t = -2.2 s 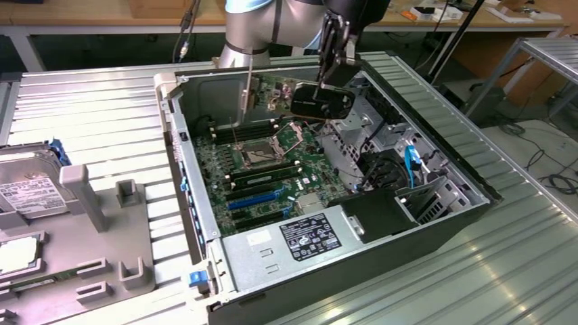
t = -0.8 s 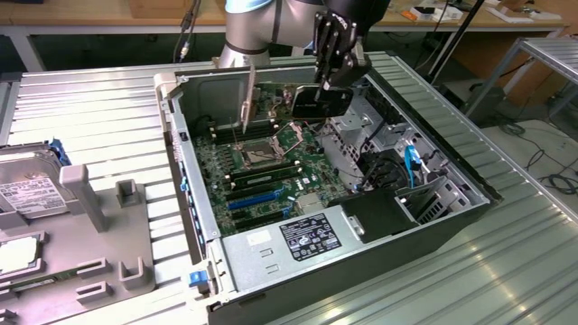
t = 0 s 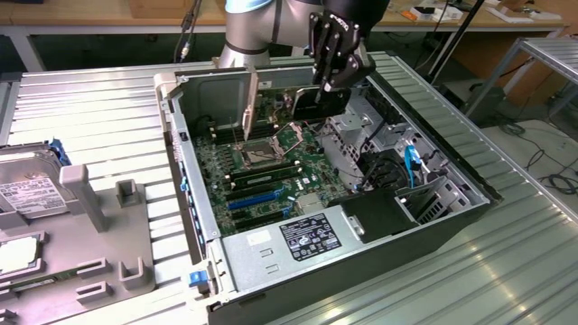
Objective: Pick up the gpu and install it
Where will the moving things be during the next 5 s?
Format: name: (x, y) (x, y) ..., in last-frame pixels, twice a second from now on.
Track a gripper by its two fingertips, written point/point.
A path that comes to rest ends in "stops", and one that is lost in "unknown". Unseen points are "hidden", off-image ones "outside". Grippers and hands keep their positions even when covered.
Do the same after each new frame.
graphics card with black cooler: (297, 106) (296, 108) (295, 110) (294, 112) (292, 115) (288, 119) (285, 123) (283, 126) (282, 126) (281, 129) (280, 134)
gripper: (316, 91)/(321, 98) (314, 93)/(318, 101) (313, 94)/(318, 102) (312, 97)/(317, 104) (311, 102)/(316, 109) (307, 106)/(311, 114) (301, 110)/(306, 118) (298, 113)/(303, 120) stops

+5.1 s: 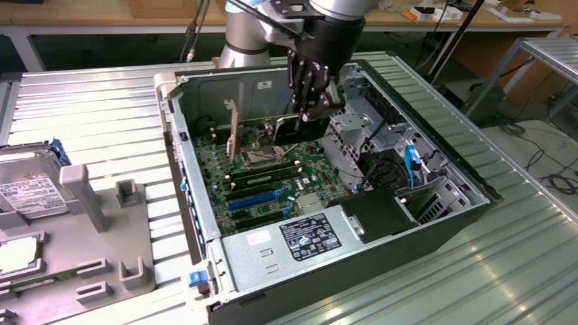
graphics card with black cooler: (280, 135) (277, 143) (275, 150) (270, 157) (266, 165) (262, 170) (260, 174) (259, 176) (255, 181) (253, 183) (252, 187)
gripper: (296, 119)/(301, 126) (293, 131)/(297, 138) (292, 135)/(296, 143) (288, 142)/(292, 149) (278, 152)/(281, 159) (278, 161)/(282, 168) (276, 163)/(280, 171) (275, 165)/(279, 172) (270, 168)/(274, 176) (267, 170)/(271, 178) (266, 175)/(269, 183)

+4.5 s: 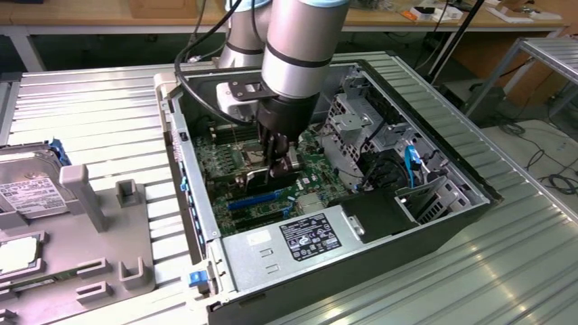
gripper: (267, 170)/(271, 178) (266, 175)/(269, 183) (264, 178)/(267, 186) (263, 178)/(267, 186) (263, 179)/(266, 187) (263, 179)/(266, 187) (262, 178)/(265, 186) (261, 180)/(264, 188) (261, 180)/(264, 188) (261, 181)/(264, 189) (262, 168)/(267, 179)

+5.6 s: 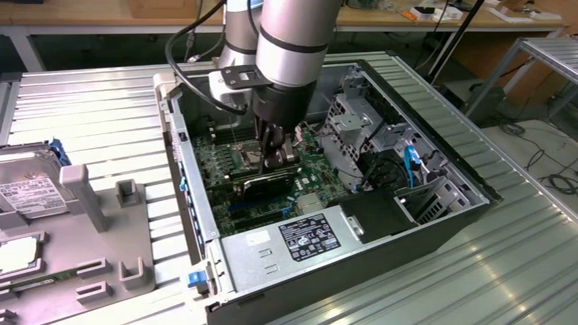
gripper: (265, 166)/(267, 171) (266, 169)/(266, 169) (266, 169)/(266, 169) (261, 169)/(262, 169) (255, 166)/(256, 167) (246, 166)/(246, 166) (231, 169)/(231, 169) (220, 171)/(220, 172) (211, 172)/(211, 172) stops

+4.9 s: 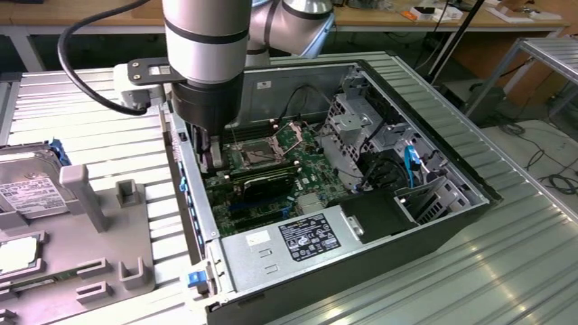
gripper: (207, 173)/(207, 174) (208, 176)/(208, 176) (208, 177)/(208, 178) (209, 175)/(209, 175) (204, 176)/(204, 176) (205, 178)/(205, 178) (208, 177)/(208, 177) (222, 172)/(223, 172) (245, 172)/(245, 172) (256, 177)/(256, 177) (257, 180)/(257, 181)

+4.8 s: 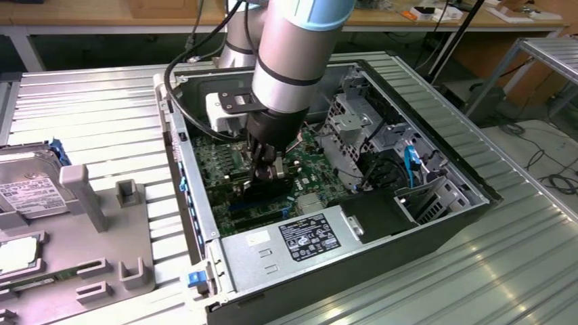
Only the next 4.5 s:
gripper: (256, 179)/(256, 179) (257, 181)/(257, 182) (255, 180)/(255, 181) (253, 181)/(253, 181) (249, 182)/(249, 182) (248, 176)/(249, 176) (216, 183)/(216, 184) (210, 180)/(210, 180) (209, 175)/(209, 175) (205, 176)/(205, 177)

